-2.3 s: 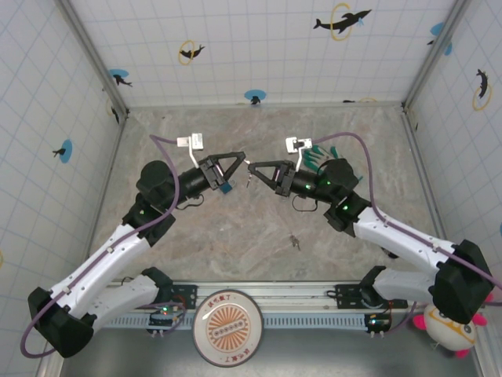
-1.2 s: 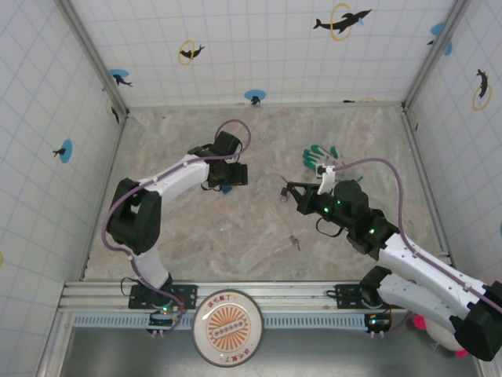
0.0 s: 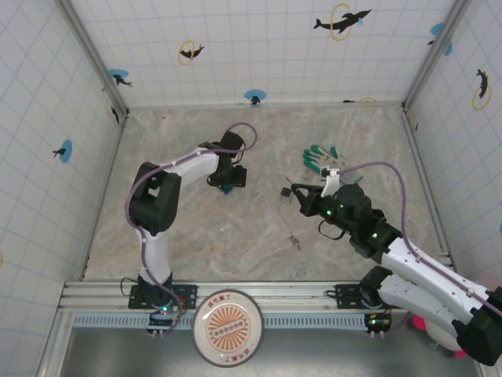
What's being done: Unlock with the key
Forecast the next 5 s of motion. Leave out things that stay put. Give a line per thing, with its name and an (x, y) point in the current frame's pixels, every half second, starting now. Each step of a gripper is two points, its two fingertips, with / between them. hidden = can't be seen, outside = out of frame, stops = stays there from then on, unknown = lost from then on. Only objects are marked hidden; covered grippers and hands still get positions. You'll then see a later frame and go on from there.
blue padlock: (224, 187) (227, 188) (228, 182) (230, 175) (232, 171) (236, 173) stops
silver keys on a ring: (291, 188) (291, 189) (286, 191) (280, 193) (271, 195) (256, 198) (250, 196) (246, 196) stops
robot's left gripper: (223, 183)/(242, 184) (224, 188)/(237, 189) (226, 189)/(235, 190) (225, 184)/(234, 182) (225, 173)/(233, 167) (232, 175)/(238, 168) (234, 181)/(240, 174) (232, 182)/(238, 174) (231, 181)/(237, 174) stops
robot's right gripper: (293, 186)/(294, 186) (293, 187)/(294, 187) (293, 189)/(294, 189) (288, 194)/(288, 194) (271, 191)/(272, 191) (258, 195)/(259, 195) (252, 194)/(253, 194) (249, 196)/(249, 195) (247, 193)/(247, 193) stops

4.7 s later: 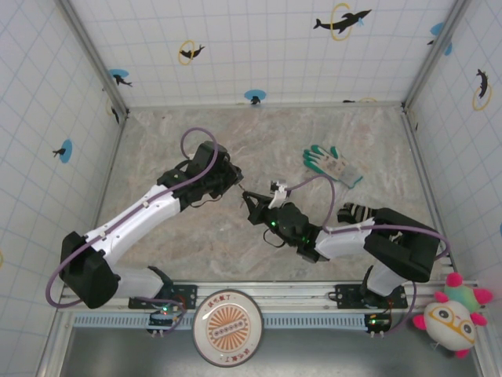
blue padlock: (235, 175) (237, 176) (238, 175) (239, 175) (239, 174) (241, 175) (242, 175) (243, 173) (244, 170) (246, 167) (247, 163)
silver keys on a ring: (242, 195) (243, 194) (243, 193) (243, 191) (242, 189) (243, 189) (244, 189) (246, 187) (247, 184) (248, 180) (249, 177)
robot's left gripper: (232, 178)/(238, 171) (233, 178)/(240, 171) (233, 179)/(241, 172) (234, 178)/(241, 171) (234, 177)/(241, 170) (236, 178)/(243, 172) (237, 179)/(244, 172) (241, 175)/(248, 168) (240, 174)/(247, 168) (242, 172)/(249, 165) (244, 167)/(251, 161)
robot's right gripper: (246, 193)/(246, 193) (247, 191)/(247, 191) (247, 190)/(248, 190) (247, 189)/(248, 189) (245, 187)/(245, 187) (246, 187)/(247, 187) (247, 187)/(247, 187) (249, 181)/(250, 181) (249, 180)/(249, 180) (250, 177)/(250, 177) (252, 173)/(252, 173)

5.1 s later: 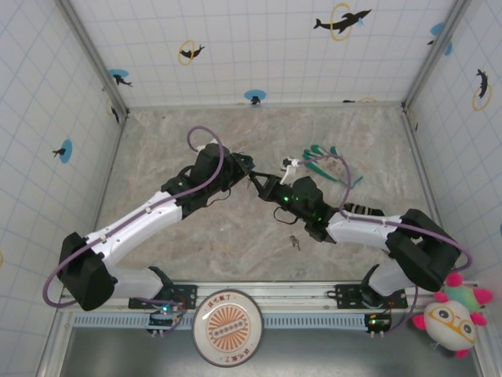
blue padlock: (247, 163) (247, 159) (246, 158) (246, 159) (248, 170) (252, 177) (254, 179) (256, 181) (257, 181) (265, 175) (270, 187)
silver keys on a ring: (249, 177) (249, 174) (249, 173) (249, 174) (253, 185) (258, 189) (260, 191) (261, 192) (262, 192) (271, 189) (278, 197)
robot's left gripper: (244, 166)/(251, 161) (245, 164)/(252, 158) (245, 161)/(251, 156) (244, 162)/(250, 157) (247, 173)/(253, 168) (249, 180)/(255, 175) (253, 186)/(259, 180) (255, 186)/(261, 180) (256, 186)/(263, 180) (245, 181)/(257, 173) (235, 176)/(251, 172)
robot's right gripper: (252, 173)/(252, 173) (253, 171)/(253, 171) (252, 168)/(252, 168) (252, 170)/(252, 170) (255, 181)/(257, 181) (262, 186)/(273, 185) (267, 185)/(279, 184) (256, 187)/(266, 185) (256, 185)/(260, 184) (263, 180)/(266, 179) (270, 191)/(273, 189)

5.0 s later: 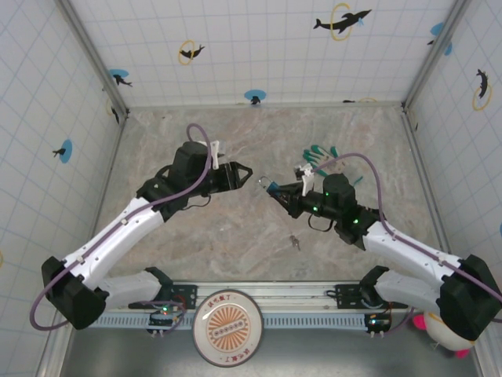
blue padlock: (270, 187) (267, 194) (267, 198) (272, 197) (273, 185) (255, 185) (242, 185) hidden hidden hidden hidden
silver keys on a ring: (278, 197) (278, 203) (280, 207) (285, 205) (284, 195) (264, 195) (248, 195) (240, 198) (233, 200) (229, 202) (229, 202)
robot's left gripper: (235, 176)/(251, 172) (245, 184)/(260, 182) (251, 190)/(263, 189) (254, 190)/(261, 190) (232, 185)/(245, 183) (224, 181)/(239, 178) (226, 183)/(240, 178) stops
robot's right gripper: (270, 191)/(273, 189) (268, 199)/(270, 196) (267, 202)/(269, 199) (272, 200)/(274, 197) (276, 186)/(279, 184) (264, 187)/(266, 187) (233, 185)/(236, 184) (223, 187)/(226, 187) (219, 188)/(222, 188) (220, 191)/(224, 192) (230, 186)/(238, 188)

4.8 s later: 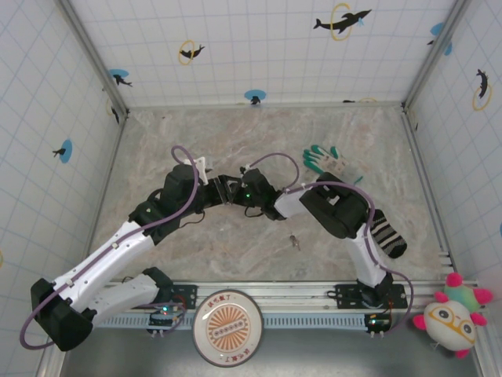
silver keys on a ring: (295, 242) (295, 242) (295, 242) (295, 242) hidden hidden hidden hidden (288, 213) (279, 207) (270, 200)
robot's left gripper: (226, 186)/(240, 181) (223, 186)/(239, 180) (224, 190)/(240, 184) (232, 209)/(247, 204) (235, 212)/(250, 207) (235, 214)/(250, 209) (235, 215)/(250, 210) (236, 210)/(250, 205) (241, 199)/(253, 195) (252, 187)/(260, 186) (261, 184)/(267, 184)
robot's right gripper: (222, 190)/(228, 192) (247, 184)/(257, 184) (278, 186)/(289, 186) (293, 216)/(303, 215) (288, 237)/(299, 235) (291, 241)/(295, 240) (294, 238)/(295, 238) (295, 223)/(296, 223) (291, 208)/(291, 208) (284, 192)/(285, 192) (271, 194)/(271, 194)

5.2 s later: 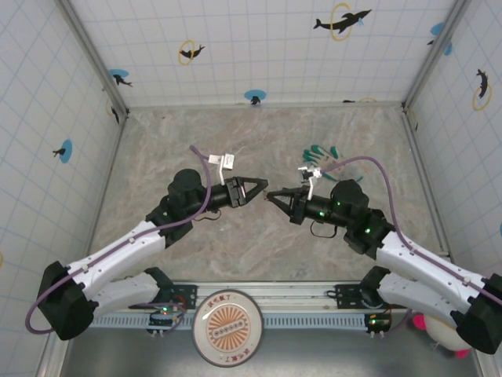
silver keys on a ring: (266, 197) (266, 198) (262, 192) (260, 187) (260, 183) (259, 183) (259, 183) (260, 185) (264, 190) stops
robot's left gripper: (262, 183)/(267, 183) (265, 183)/(265, 183) (260, 180)/(260, 180) (255, 173)/(255, 173) (256, 170)/(256, 170) (256, 170)/(256, 170) (256, 169)/(256, 169) (254, 173)/(258, 172) (262, 180)/(264, 180) stops
robot's right gripper: (268, 196)/(268, 195) (268, 196)/(268, 196) (276, 188)/(282, 185) (275, 178)/(283, 176) (264, 178)/(268, 177) (258, 180)/(260, 179) (259, 179)/(259, 179) (262, 181)/(262, 181) (262, 187)/(262, 187) (264, 186)/(264, 186) (271, 178)/(274, 176)

